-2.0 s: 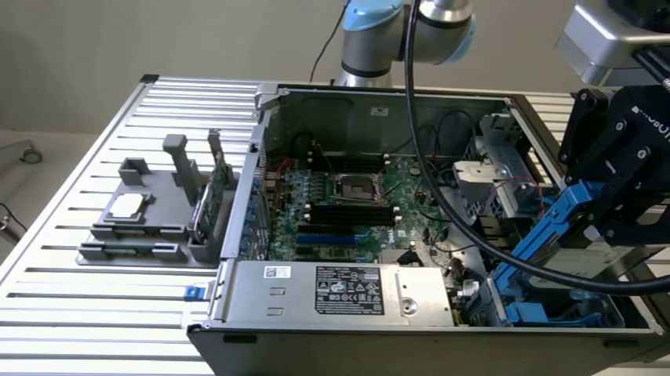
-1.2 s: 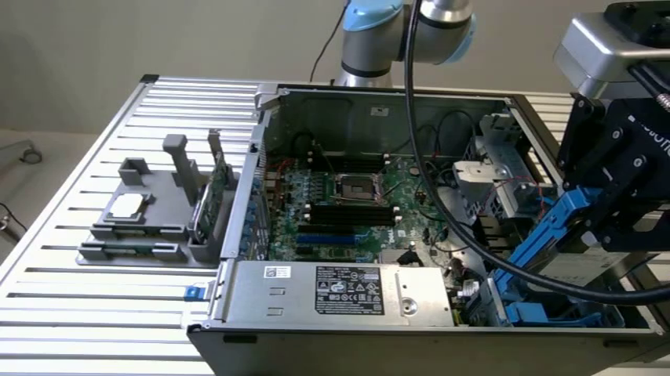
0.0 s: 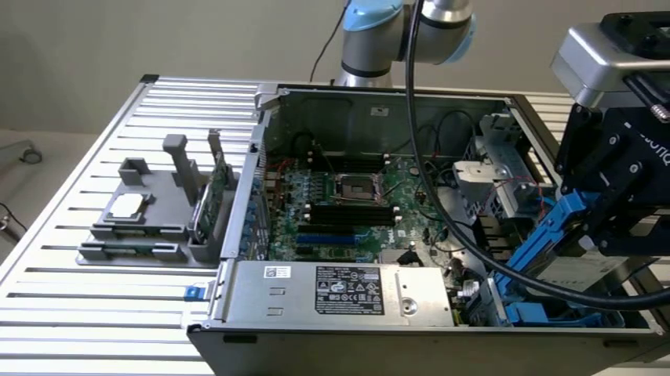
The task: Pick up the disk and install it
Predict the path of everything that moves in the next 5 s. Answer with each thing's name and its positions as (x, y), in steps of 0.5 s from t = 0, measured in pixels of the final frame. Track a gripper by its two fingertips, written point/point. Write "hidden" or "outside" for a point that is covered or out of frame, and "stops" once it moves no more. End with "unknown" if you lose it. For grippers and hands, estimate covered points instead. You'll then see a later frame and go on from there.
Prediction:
hard disk in blue caddy: (577, 253) (577, 253) (577, 253) (577, 253) (577, 253) (577, 253) (573, 259) (568, 266) (568, 268) stops
gripper: (555, 226)/(567, 250) (555, 226)/(566, 249) (555, 226)/(566, 249) (554, 226)/(566, 249) (554, 226)/(566, 249) (554, 226)/(566, 249) (552, 222)/(568, 253) (548, 209)/(577, 264) (547, 200)/(585, 270) stops

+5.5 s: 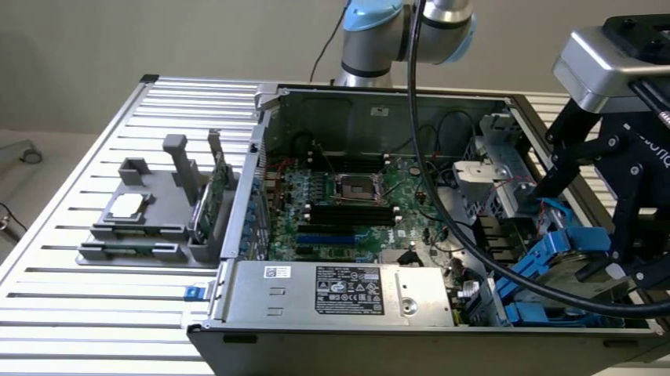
gripper: (546, 197)/(588, 273) (546, 197)/(587, 274) (545, 200)/(585, 278) (545, 202)/(586, 280) (545, 202)/(585, 281) (545, 202)/(585, 280) (545, 202)/(585, 280) (545, 202)/(585, 280) (545, 202)/(585, 280) (546, 210)/(578, 275) (547, 220)/(571, 267)

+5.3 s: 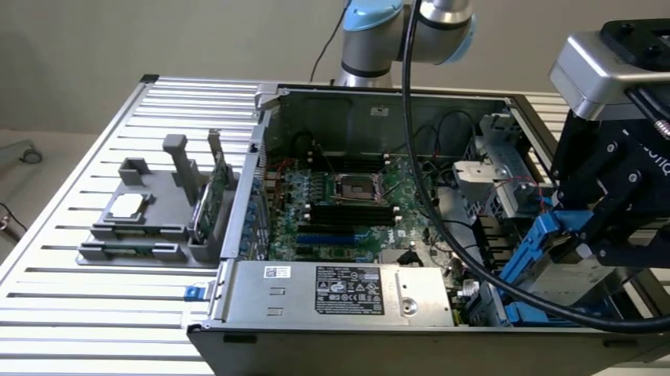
gripper: (550, 227)/(566, 260) (551, 232)/(563, 256) (554, 237)/(566, 261) (555, 237)/(568, 262) (557, 236)/(570, 260) (557, 234)/(570, 258) (555, 228)/(567, 253) (554, 226)/(566, 250) (553, 225)/(565, 249) (558, 225)/(571, 249) (565, 225)/(578, 249)

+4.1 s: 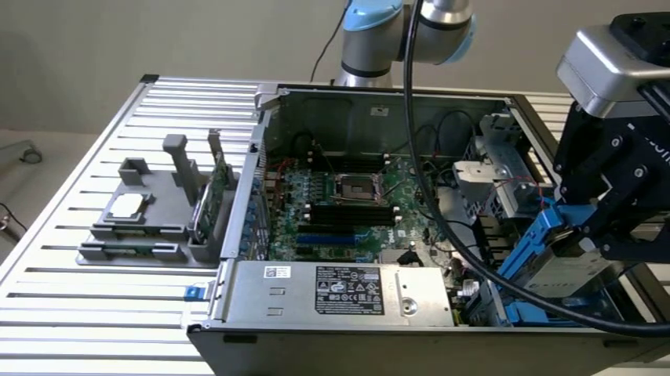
hard disk in blue caddy: (566, 259) (569, 260) (570, 260) (571, 259) (571, 259) (557, 272) (543, 286) (533, 297) stops
gripper: (553, 225)/(566, 249) (561, 225)/(574, 250) (565, 224)/(578, 248) (564, 223)/(577, 247) (564, 222)/(577, 247) (563, 222)/(576, 246) (560, 214)/(581, 253) (558, 204)/(588, 261) (558, 202)/(589, 259) (555, 201)/(585, 258) (557, 209)/(578, 250)

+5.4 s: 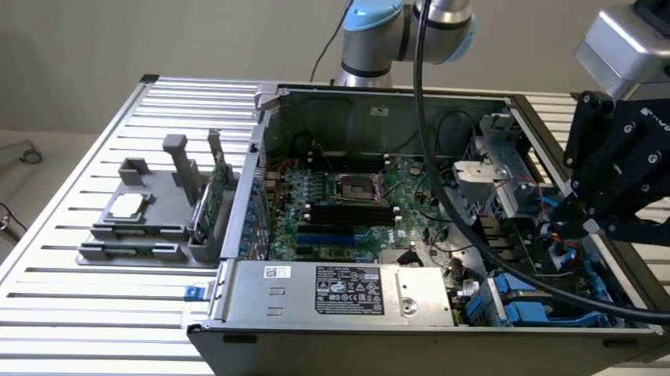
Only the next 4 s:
gripper: (560, 216)/(571, 237) (565, 223)/(566, 223) (568, 224)/(568, 224) (568, 224)/(569, 224) (568, 224)/(569, 224) (568, 224)/(569, 224) (568, 223)/(569, 225) (563, 213)/(576, 235) (561, 204)/(586, 243)

